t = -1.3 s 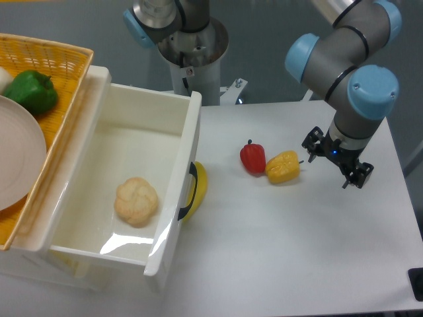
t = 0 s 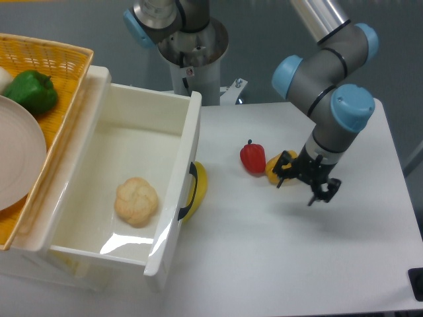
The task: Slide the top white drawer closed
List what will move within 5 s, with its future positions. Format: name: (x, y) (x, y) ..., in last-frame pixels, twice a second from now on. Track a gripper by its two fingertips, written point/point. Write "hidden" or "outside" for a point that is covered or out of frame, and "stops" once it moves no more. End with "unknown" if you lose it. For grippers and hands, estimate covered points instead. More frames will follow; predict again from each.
white drawer with black handle: (126, 182) (126, 182) (126, 182) (126, 182) (123, 181) (113, 179) (97, 177) (80, 175) (64, 173) (54, 172) (50, 171)
round bread roll: (136, 201) (136, 201) (136, 201) (136, 201) (134, 200) (124, 198) (108, 195) (95, 193) hidden hidden hidden
gripper: (310, 202)/(279, 184) (251, 213)/(243, 210) (222, 207)/(218, 205) (209, 208)/(205, 206) (195, 207)/(190, 204) (184, 204)/(179, 202) (167, 202)/(162, 200) (146, 195)/(141, 193) (128, 194)/(123, 191) (113, 192)/(108, 189) (150, 199)/(125, 187)

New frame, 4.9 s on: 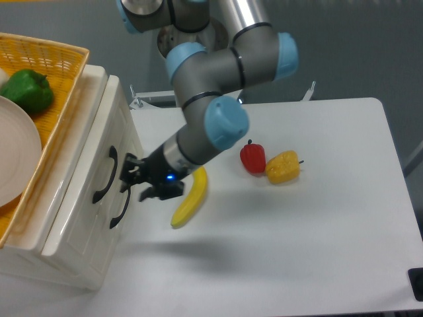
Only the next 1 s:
gripper: (140, 198)/(118, 187) (219, 196)/(181, 184) (297, 182)/(257, 180)

